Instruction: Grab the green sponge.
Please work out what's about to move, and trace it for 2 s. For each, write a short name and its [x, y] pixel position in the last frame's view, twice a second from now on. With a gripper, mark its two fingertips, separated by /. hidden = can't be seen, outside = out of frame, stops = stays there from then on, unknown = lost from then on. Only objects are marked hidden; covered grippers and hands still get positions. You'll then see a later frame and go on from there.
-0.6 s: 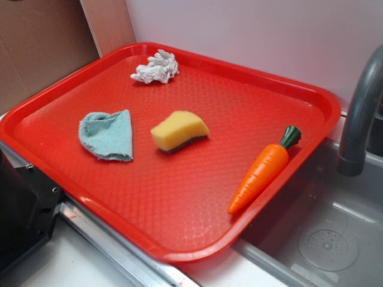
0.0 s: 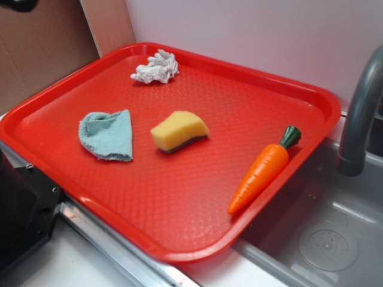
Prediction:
robot's right gripper: outside/[30, 11] [70, 47]/[113, 52] [136, 99]/[174, 109] [170, 135]/[201, 145] [167, 139]/[192, 149]

